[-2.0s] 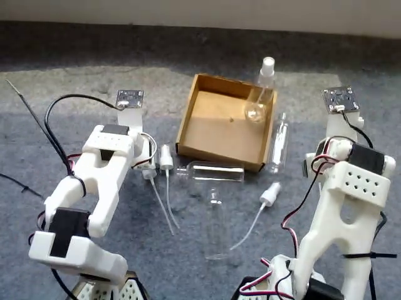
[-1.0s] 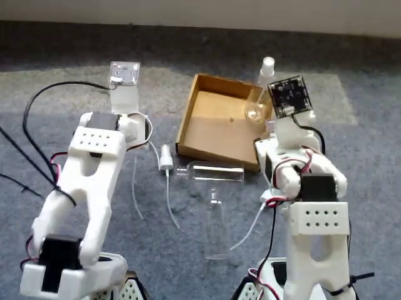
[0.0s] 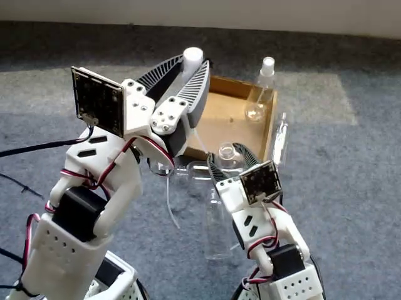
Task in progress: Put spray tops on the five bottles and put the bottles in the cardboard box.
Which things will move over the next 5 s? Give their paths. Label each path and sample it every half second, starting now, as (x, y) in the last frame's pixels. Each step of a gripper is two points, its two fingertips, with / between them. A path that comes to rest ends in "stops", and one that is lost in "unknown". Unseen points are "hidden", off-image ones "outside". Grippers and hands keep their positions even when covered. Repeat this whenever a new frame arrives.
white spray top with tube: (194, 88) (224, 81) (233, 96) (237, 134) (238, 153) (238, 157) (238, 157) (239, 158) (239, 154) (239, 158) (239, 158)
clear plastic bottle: (229, 172) (230, 174) (230, 174) (236, 175) (237, 176) stops
left gripper: (183, 56)/(209, 61) (218, 48)/(243, 55) (228, 68)/(249, 76) (233, 112)/(252, 120) (230, 130)/(255, 144) (216, 124)/(244, 137) (199, 114)/(229, 125) (208, 113)/(237, 127) (209, 114)/(237, 128) (212, 108)/(241, 124) (218, 113)/(246, 130)
right gripper: (210, 154)/(235, 144) (210, 155)/(234, 145) (211, 157)/(234, 146) (219, 157)/(244, 146) (221, 157)/(246, 147) (220, 157)/(246, 148) (220, 156)/(246, 148) (221, 158)/(247, 148) stops

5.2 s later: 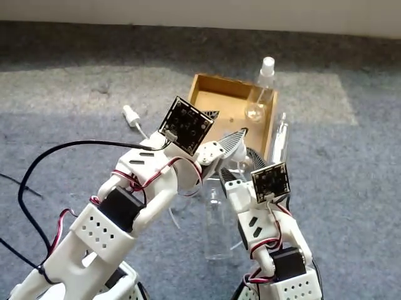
white spray top with tube: (239, 158) (238, 136) (237, 113) (238, 101) (246, 128) (260, 127) (263, 102) (259, 101) (261, 103) (264, 102) (266, 101)
clear plastic bottle: (239, 177) (236, 160) (234, 143) (233, 134) (242, 154) (255, 148) (259, 122) (256, 119) (257, 120) stops
left gripper: (219, 112)/(247, 129) (212, 129)/(241, 147) (206, 145)/(236, 165) (202, 159)/(233, 180) (208, 163)/(237, 184) (208, 162)/(236, 183) (204, 167)/(232, 189) (203, 172)/(230, 194) stops
right gripper: (222, 159)/(247, 149) (220, 139)/(247, 132) (217, 118)/(247, 114) (217, 106)/(248, 104) (224, 125)/(257, 124) (238, 119)/(272, 118) (245, 95)/(276, 96) (244, 99)/(272, 99) (247, 101)/(274, 102) (250, 98)/(277, 101) (251, 98)/(279, 101)

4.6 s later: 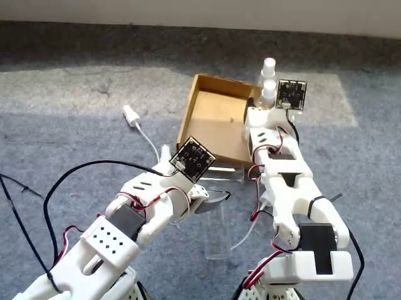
white spray top with tube: (265, 101) (266, 101) hidden hidden hidden hidden hidden (271, 116) stops
clear plastic bottle: (259, 119) (259, 119) (263, 124) (263, 126) (263, 127) (259, 127) (247, 124) (236, 122) (232, 121) stops
left gripper: (203, 172)/(230, 194) (203, 172)/(230, 194) (203, 172)/(230, 194) (203, 172)/(230, 194) (203, 172)/(230, 194) (203, 172)/(230, 194) (203, 172)/(230, 194) (203, 172)/(230, 194) (178, 173)/(206, 192) (135, 176)/(165, 187) (93, 179)/(125, 183)
right gripper: (251, 98)/(278, 101) (251, 97)/(279, 101) (254, 100)/(285, 103) (256, 97)/(286, 99) (257, 93)/(287, 96) (269, 89)/(299, 94) (297, 83)/(328, 93) (325, 78)/(357, 93) (315, 83)/(344, 100) (280, 95)/(304, 112) (245, 108)/(263, 124)

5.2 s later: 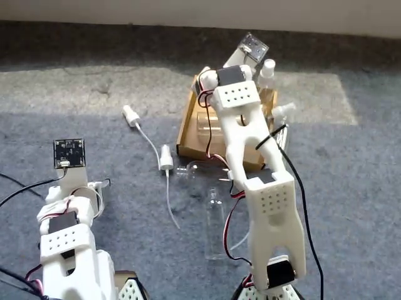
right gripper: (231, 112)/(247, 129) (231, 107)/(252, 123) (230, 111)/(247, 128) (229, 114)/(244, 132) (236, 112)/(252, 129) (241, 107)/(258, 123) (246, 104)/(263, 121) (244, 103)/(261, 119) (235, 109)/(249, 127) (234, 110)/(247, 129) (233, 111)/(245, 130)

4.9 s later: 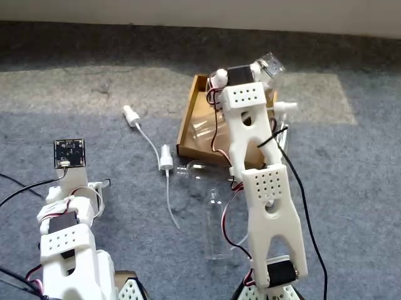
white spray top with tube: (269, 111) (270, 112) (273, 112) (290, 100) (323, 78) (370, 47) stops
clear plastic bottle: (224, 124) (222, 128) (221, 122) (243, 116) (299, 131) (335, 145) (332, 155) (333, 162) stops
clear bottle with spray top: (259, 91) (240, 98) (230, 102) (232, 104) stops
right gripper: (232, 111)/(245, 129) (233, 113)/(246, 132) (237, 107)/(250, 127) (259, 102)/(273, 120) (302, 116)/(322, 127) (322, 142)/(346, 151) (305, 140)/(336, 144) (267, 124)/(317, 112) (223, 132)/(275, 111) (216, 139)/(267, 120) (220, 138)/(271, 120)

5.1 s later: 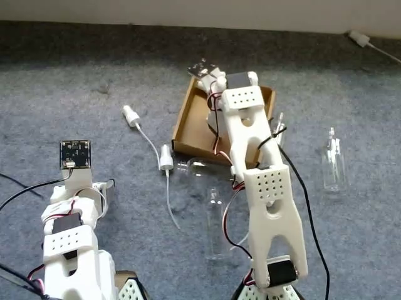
clear bottle with spray top: (234, 105) (235, 104) (236, 103) (235, 103) (235, 108) (239, 103) (250, 84) (260, 76) (269, 68) (262, 78) (244, 100)
left gripper: (81, 180)/(113, 181) (81, 180)/(113, 181) (81, 180)/(113, 181) (81, 180)/(113, 181) (81, 180)/(113, 181) (81, 180)/(113, 181) (81, 180)/(113, 181) (81, 180)/(113, 181) (81, 180)/(113, 181) (104, 158)/(142, 164) (142, 121)/(189, 136)
right gripper: (221, 137)/(272, 120) (227, 128)/(279, 111) (235, 126)/(286, 109) (237, 130)/(288, 116) (238, 134)/(280, 119) (241, 124)/(268, 108) (247, 105)/(273, 91) (250, 97)/(282, 88) (253, 90)/(291, 84) (244, 97)/(282, 93) (228, 113)/(260, 110)

